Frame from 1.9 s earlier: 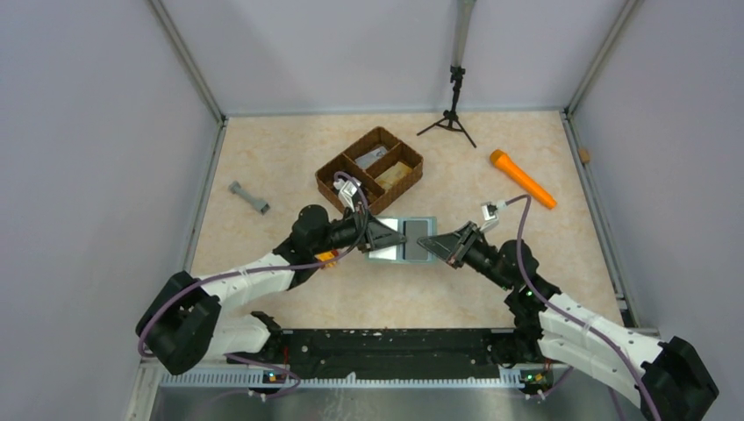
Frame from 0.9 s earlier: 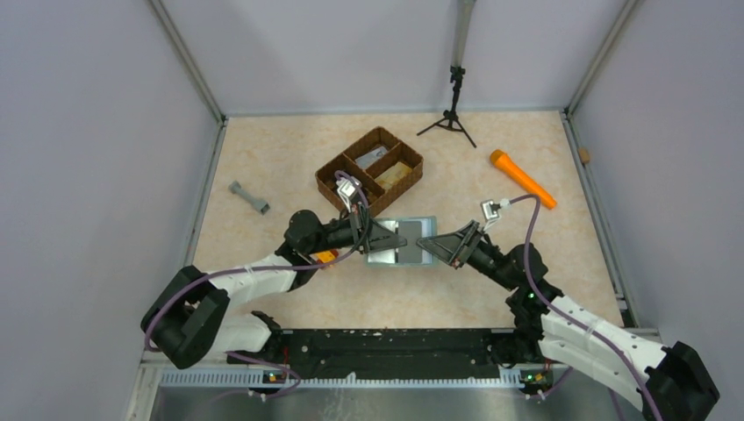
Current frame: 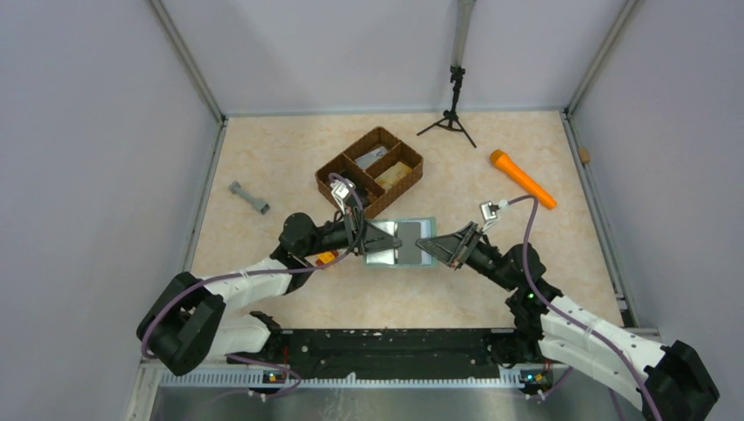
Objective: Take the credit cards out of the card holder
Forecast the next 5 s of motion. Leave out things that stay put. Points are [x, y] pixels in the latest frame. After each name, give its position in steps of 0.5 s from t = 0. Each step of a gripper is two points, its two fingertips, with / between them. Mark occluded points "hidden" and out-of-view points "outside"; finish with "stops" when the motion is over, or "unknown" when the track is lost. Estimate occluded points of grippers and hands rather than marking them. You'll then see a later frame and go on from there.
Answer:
mint green card holder: [400, 242] [400, 242] [400, 242] [406, 240] [419, 234] [438, 225] [457, 216] [458, 215] [455, 218] stops
wicker basket with compartments: [370, 174] [370, 174] [370, 174] [370, 174] [370, 174] [370, 174] [370, 174] [370, 174] [370, 174] [373, 194] [382, 200]
black credit card: [406, 242] [405, 242] [402, 242] [390, 239] [377, 228] [363, 208] [348, 188] [350, 192] [350, 192] [347, 204] [354, 206]
dark grey credit card: [409, 242] [409, 242] [409, 242] [416, 241] [430, 236] [446, 227] [462, 218] [464, 217] [461, 221] stops
robot's left gripper: [400, 241]/[400, 241] [398, 240]/[398, 240] [393, 239]/[393, 239] [379, 236]/[379, 236] [367, 223]/[367, 223] [353, 195]/[353, 195] [348, 177]/[348, 177] [325, 178]/[338, 167] [320, 193]/[339, 182] [330, 191]/[330, 191] [334, 188]/[334, 188]
robot's right gripper: [419, 241]/[419, 241] [418, 240]/[418, 240] [419, 241]/[419, 241] [424, 242]/[424, 242] [445, 233]/[445, 233] [464, 228]/[464, 228] [471, 219]/[472, 219] [472, 219]/[472, 219] [469, 221]/[469, 221] [469, 225]/[469, 225] [470, 228]/[470, 228]

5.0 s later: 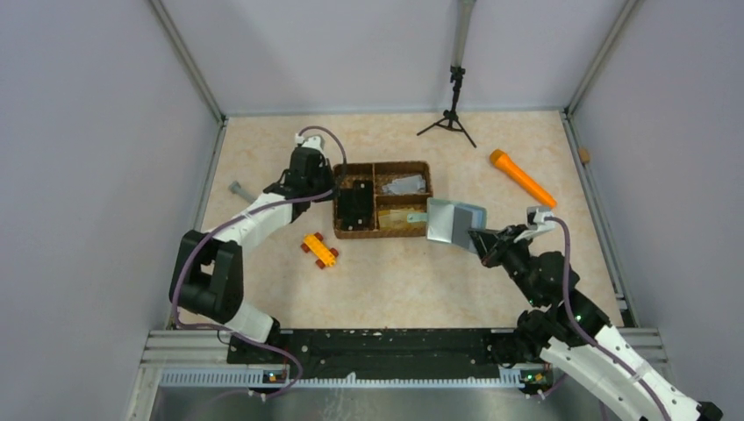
mint green card holder: [456, 223] [485, 218] [490, 215] [470, 218] [421, 235] [404, 241] [402, 237] [399, 235] stops
wicker basket with compartments: [382, 200] [399, 199] [421, 193] [446, 193] stops
black credit card: [355, 206] [372, 206] [393, 197] [418, 188] stops
dark grey credit card: [462, 227] [491, 223] [497, 220] [477, 222] [428, 237] [411, 242] [409, 239] stops
robot's left gripper: [337, 188]/[337, 188] [350, 180]/[350, 180] [382, 170]/[382, 170] [380, 163]/[405, 164] [362, 204]/[383, 209] [373, 220]/[386, 227] [387, 236]/[387, 236] [386, 232]/[386, 232] stops
robot's right gripper: [471, 228]/[471, 228] [502, 226]/[502, 226] [507, 222]/[507, 222] [488, 222]/[488, 222] [435, 237]/[435, 237] [421, 239]/[421, 239] stops

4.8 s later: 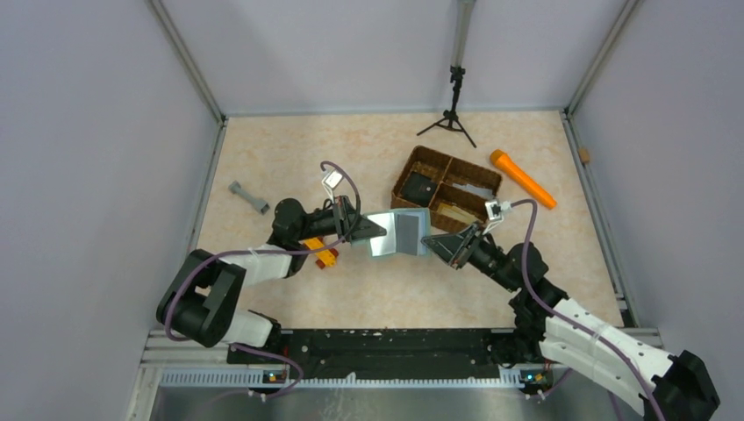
mint green card holder: [396, 233] [399, 231] [398, 231] [397, 234] [397, 238] [402, 234] [403, 234] [407, 233] stops
silver card with black stripe: hidden hidden hidden hidden [409, 238] [411, 234] [414, 233] [416, 233] [419, 232] [422, 232] [425, 231]
robot's right gripper: [423, 238]/[424, 237] [421, 240]/[423, 239] [422, 239]/[424, 239] [423, 239]/[423, 239] [412, 247]/[412, 247] [422, 240]/[422, 240] [424, 241]/[424, 241] [426, 239]/[432, 239] [424, 234]/[432, 232] [404, 237]/[409, 235] [405, 233]/[405, 233]

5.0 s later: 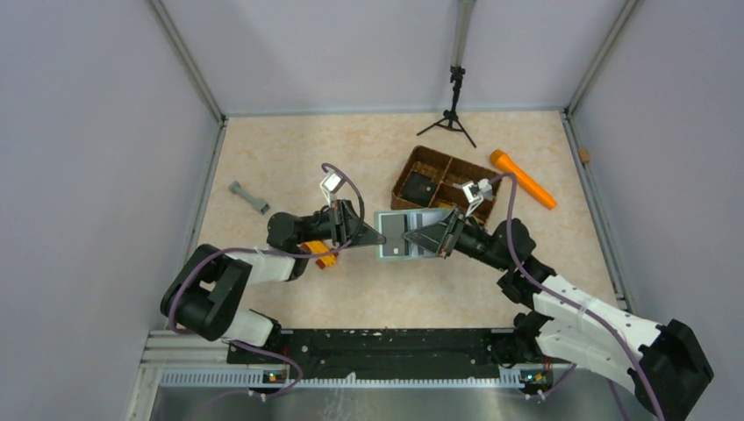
mint green card holder: [412, 234] [412, 232] [394, 227] [372, 227] [367, 228] [369, 228] [375, 222] [382, 215] [395, 221] [406, 223] [413, 222]
dark grey credit card: [394, 235] [407, 232] [432, 220] [431, 194] [425, 178] [425, 178] [428, 182] stops
silver card with black stripe: [425, 231] [426, 230] [406, 225] [382, 225] [377, 227] [378, 227] [386, 220] [396, 211] [409, 218] [418, 222] [424, 222]
robot's left gripper: [385, 238]/[385, 238] [385, 236]/[385, 236] [375, 227]/[375, 227] [360, 225]/[360, 225] [358, 231]/[358, 231] [357, 232]/[357, 232] [362, 227]/[362, 227] [364, 221]/[364, 221] [372, 230]/[372, 230] [373, 219]/[375, 221] [370, 226]/[379, 229]
robot's right gripper: [405, 234]/[405, 234] [416, 231]/[416, 231] [442, 221]/[442, 221] [440, 195]/[440, 195] [428, 168]/[428, 168] [417, 158]/[436, 171] [409, 187]/[430, 190] [411, 219]/[424, 215] [416, 218]/[416, 215] [421, 217]/[422, 217] [428, 217]/[429, 217]

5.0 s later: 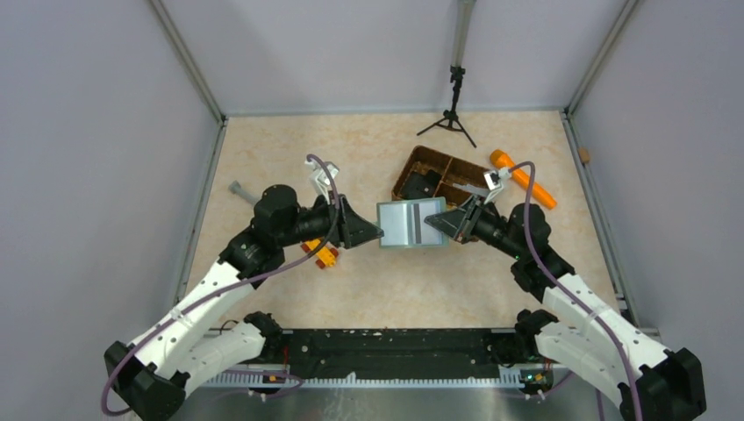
mint green card holder: [413, 222] [409, 222] [407, 221] [405, 219] [400, 219] [398, 218] [398, 218] [416, 214] [471, 186] [520, 164] [533, 159]
silver card with black stripe: [424, 222] [421, 222] [417, 221] [416, 220] [409, 219] [404, 219] [399, 219] [391, 216] [389, 218] [424, 199] [454, 174]
robot's left gripper: [375, 227]/[383, 230] [399, 230]/[404, 232] [407, 229]/[410, 230] [411, 227]/[411, 227] [402, 225]/[402, 225] [397, 224]/[397, 224] [390, 223]/[390, 223] [383, 222]/[383, 222] [381, 225]/[381, 225] [421, 206]/[421, 206] [453, 179]/[453, 179]
robot's right gripper: [428, 217]/[429, 217] [426, 216]/[426, 216] [422, 215]/[422, 215] [421, 213]/[421, 213] [421, 220]/[422, 220] [420, 219]/[420, 219] [422, 218]/[422, 218] [436, 214]/[436, 214] [484, 194]/[484, 194] [532, 176]/[532, 176] [545, 173]/[545, 173]

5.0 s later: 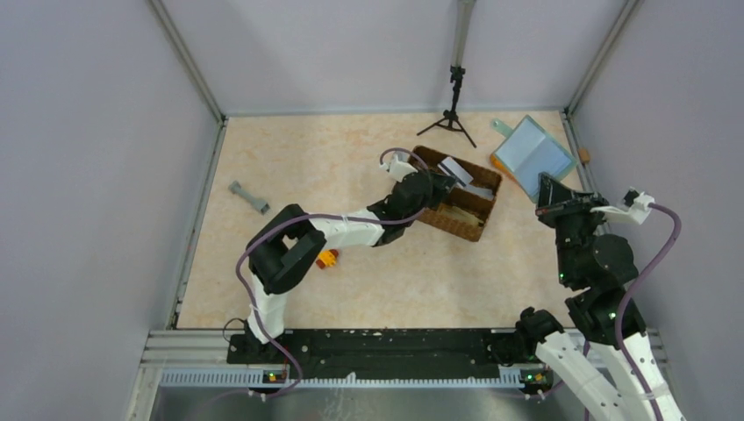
mint green card holder: [534, 158] [543, 157] [543, 157] [527, 163] [457, 190] [420, 217] stops
silver card with black stripe: [456, 172] [470, 169] [471, 182] [467, 185] hidden [467, 185] stops
robot's left gripper: [454, 177]/[454, 177] [469, 172]/[469, 172] [470, 179]/[474, 172] [427, 181]/[446, 171] [389, 206]/[405, 214] [386, 215]/[401, 227] [386, 226]/[399, 233] [405, 234]/[405, 234] [413, 236]/[413, 236] stops
robot's right gripper: [545, 173]/[545, 173] [554, 174]/[554, 174] [556, 174]/[556, 174] [544, 175]/[544, 175] [473, 198]/[473, 198] [440, 220]/[440, 220] [437, 223]/[437, 223] [436, 225]/[436, 225] [431, 227]/[431, 227] [429, 233]/[431, 232] [427, 228]/[427, 227]

